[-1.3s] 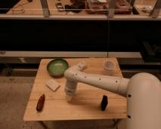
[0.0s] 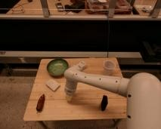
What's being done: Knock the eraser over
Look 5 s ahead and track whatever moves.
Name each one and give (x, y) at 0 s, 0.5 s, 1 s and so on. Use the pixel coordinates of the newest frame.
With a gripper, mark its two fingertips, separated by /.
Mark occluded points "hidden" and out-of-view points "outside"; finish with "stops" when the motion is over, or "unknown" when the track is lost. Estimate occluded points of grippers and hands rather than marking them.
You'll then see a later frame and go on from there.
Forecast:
robot's right gripper: (69, 98)/(68, 100) (69, 98)/(68, 100) (71, 90)/(70, 92) (78, 81)/(78, 82) (94, 80)/(93, 82) (108, 81)/(107, 83) (115, 86)/(115, 88) (115, 86)/(115, 88) (116, 90)/(116, 92) (119, 98)/(119, 100) (119, 101)/(119, 103)

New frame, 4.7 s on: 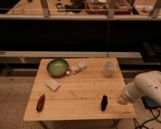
black eraser: (104, 103) (104, 103) (104, 103) (104, 103) (104, 103) (104, 103) (104, 103) (104, 103) (104, 103) (104, 103) (93, 102)
robot's right gripper: (119, 100)/(119, 102) (119, 101)/(119, 103) (115, 102)/(115, 104) (114, 103)/(114, 105) (116, 100)/(116, 102) (115, 100)/(115, 102) (113, 103)/(113, 105) (111, 103)/(111, 105) (113, 101)/(113, 103) (113, 103)/(113, 105) (96, 111)/(96, 114)

